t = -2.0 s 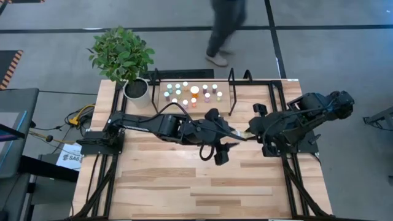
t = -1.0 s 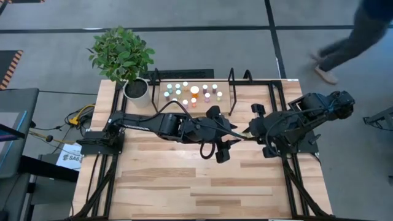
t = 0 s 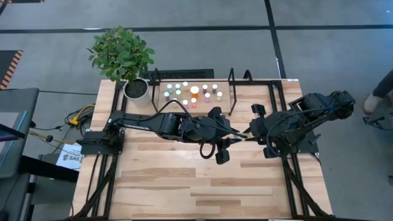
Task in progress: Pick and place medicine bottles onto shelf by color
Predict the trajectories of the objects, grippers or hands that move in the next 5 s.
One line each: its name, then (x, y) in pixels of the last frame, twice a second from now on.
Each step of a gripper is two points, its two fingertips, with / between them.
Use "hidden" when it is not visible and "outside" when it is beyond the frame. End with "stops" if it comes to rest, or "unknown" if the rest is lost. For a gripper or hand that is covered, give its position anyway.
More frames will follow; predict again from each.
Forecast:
robot's left gripper: (239, 134)/(240, 139) (240, 134)/(241, 139) (226, 119)/(228, 123) (208, 113)/(211, 116) (203, 109)/(206, 111) (201, 106)/(204, 108) (201, 103)/(203, 106) (202, 102)/(204, 105) stops
robot's right gripper: (244, 140)/(243, 134) (250, 142)/(247, 127) (266, 133)/(264, 118) (269, 131)/(267, 117) (267, 132)/(265, 117) (264, 127)/(263, 113) (262, 122)/(262, 108) stops

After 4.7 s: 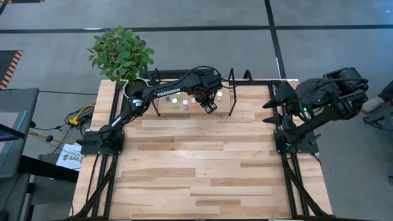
robot's left gripper: (203, 100)/(205, 103) (202, 103)/(204, 105) (201, 105)/(203, 107) (201, 104)/(205, 109) (204, 100)/(208, 105) (205, 104)/(210, 109) (184, 120)/(190, 128) (176, 135)/(182, 143) (177, 135)/(181, 144) (177, 133)/(182, 142) (178, 124)/(184, 131)
robot's right gripper: (262, 122)/(262, 108) (262, 122)/(262, 108) (262, 120)/(262, 107) (262, 120)/(262, 107) (262, 120)/(262, 107) (257, 118)/(259, 103) (230, 130)/(230, 115) (212, 139)/(212, 126) (218, 137)/(219, 126) (231, 130)/(232, 120) (235, 129)/(236, 120)

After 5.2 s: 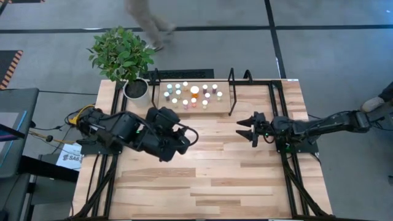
robot's left gripper: (180, 121)/(187, 127) (191, 121)/(198, 127) (205, 134)/(211, 141) (193, 157)/(197, 164) (176, 143)/(179, 149) (158, 126)/(161, 129) (156, 129)/(159, 132) (157, 139)/(158, 143) (157, 146)/(157, 150) stops
robot's right gripper: (236, 130)/(237, 122) (237, 135)/(239, 128) (239, 137)/(242, 130) stops

